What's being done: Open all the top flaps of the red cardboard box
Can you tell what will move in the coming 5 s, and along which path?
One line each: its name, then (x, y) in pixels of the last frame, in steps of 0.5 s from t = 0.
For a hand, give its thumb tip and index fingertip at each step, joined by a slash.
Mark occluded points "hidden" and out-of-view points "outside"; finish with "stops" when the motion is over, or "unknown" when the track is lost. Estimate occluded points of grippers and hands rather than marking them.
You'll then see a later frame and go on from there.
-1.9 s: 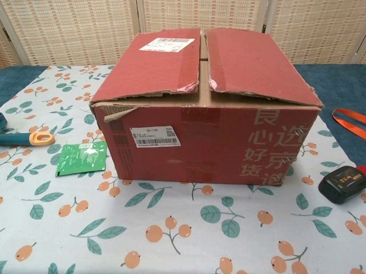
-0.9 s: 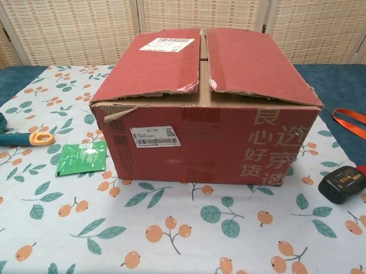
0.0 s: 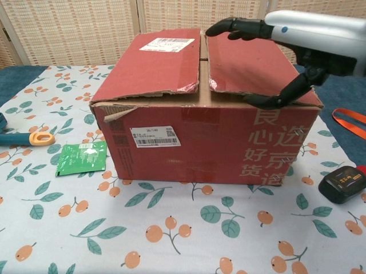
red cardboard box: (205, 107) (205, 107) (207, 106) (216, 99) (211, 105) (209, 107) (209, 107) (210, 106) (210, 107) (211, 106) (208, 102)
left robot hand: outside outside outside outside outside (0, 111)/(23, 44) (69, 105)/(88, 38) (123, 103)/(139, 41) (144, 99)/(156, 38) (151, 95)/(166, 46) (144, 82)/(157, 24)
right robot hand: (245, 99)/(208, 34) (210, 100)/(174, 39) (207, 88)/(173, 29) outside outside outside outside outside outside outside outside

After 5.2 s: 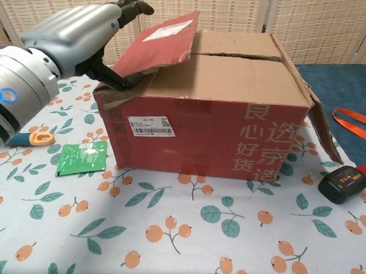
red cardboard box: (206, 100) (204, 98) (200, 99) (201, 104) (201, 104) (201, 104) (201, 104) (201, 104) (201, 100) (201, 92) (201, 96)
left robot hand: (140, 76)/(152, 12) (114, 54)/(122, 0) (80, 26)/(77, 0) (36, 22)/(31, 0) (9, 42)/(0, 0) outside outside outside outside outside outside
right robot hand: outside outside outside outside outside outside (258, 55)/(239, 21) (240, 57)/(227, 27) (242, 34)/(227, 12) (248, 6)/(232, 0) outside

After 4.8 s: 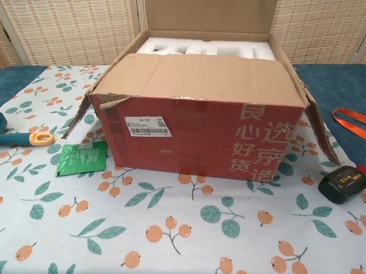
red cardboard box: (201, 92) (201, 101) (201, 104) (201, 104) (201, 104) (201, 102) (201, 91) (201, 87) (201, 99) (200, 124) (200, 121)
right robot hand: outside (242, 5)/(234, 0) (253, 9)/(242, 0) (254, 22)/(245, 11) (250, 35)/(238, 26) (255, 12)/(238, 5) outside outside outside (317, 41)/(261, 15) (353, 70)/(322, 33)

